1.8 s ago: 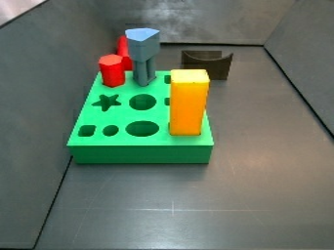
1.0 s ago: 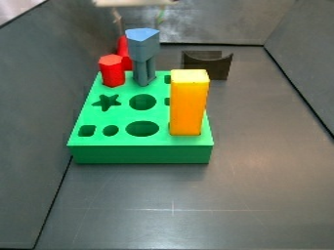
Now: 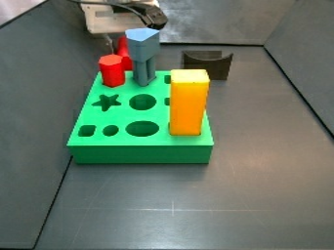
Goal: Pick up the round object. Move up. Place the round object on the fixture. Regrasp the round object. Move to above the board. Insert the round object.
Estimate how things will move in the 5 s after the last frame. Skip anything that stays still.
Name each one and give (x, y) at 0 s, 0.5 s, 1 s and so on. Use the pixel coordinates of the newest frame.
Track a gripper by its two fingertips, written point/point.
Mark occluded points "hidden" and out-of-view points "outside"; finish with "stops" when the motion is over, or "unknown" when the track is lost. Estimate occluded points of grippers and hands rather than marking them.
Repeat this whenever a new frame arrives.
red cylinder: (126, 54) (126, 54) (127, 54) (128, 53) (128, 40) (127, 27) (127, 15) hidden hidden hidden (158, 14)
gripper: (143, 54)/(117, 55) (145, 59)/(119, 61) (138, 59)/(127, 60) (140, 58)/(128, 58) (138, 54)/(126, 55) (137, 40)/(125, 41) (136, 22)/(123, 23) (134, 1)/(120, 2) (141, 10)/(127, 10) (158, 20)/(144, 19) (174, 26)/(160, 26)

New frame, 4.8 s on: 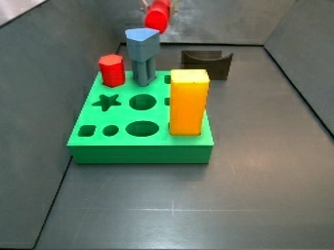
red cylinder: (158, 14) hidden hidden hidden (211, 9) (211, 27) (212, 46) stops
gripper: (168, 24)/(154, 24) (188, 20)/(172, 21) (208, 8)/(191, 9) (222, 7)/(206, 8) (220, 17)/(204, 18) (217, 47)/(202, 47) (216, 60)/(202, 59) (225, 59)/(194, 59) (230, 37)/(197, 36) (240, 11)/(203, 9) outside

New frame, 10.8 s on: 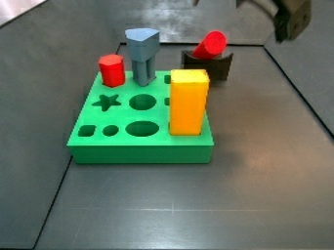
red cylinder: (209, 46) (209, 46) (209, 46) (217, 32) (227, 12) hidden hidden hidden hidden (164, 2) (149, 29)
gripper: (234, 9)/(197, 7) (229, 35)/(195, 34) (220, 53)/(201, 52) (228, 37)/(213, 37) (241, 9)/(224, 9) outside outside outside outside outside (164, 12)/(138, 7)

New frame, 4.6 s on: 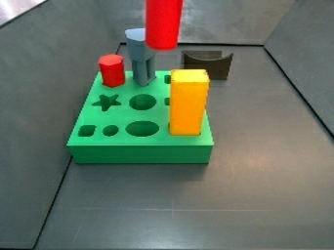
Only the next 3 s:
red cylinder: (164, 2) (145, 35) (142, 57) (137, 60) (135, 62) (137, 72) (140, 85)
gripper: outside (160, 19)/(135, 15) (156, 44)/(132, 40) (147, 45)/(125, 43) (145, 48)/(123, 45) (150, 51)/(129, 48) (150, 75)/(130, 71)

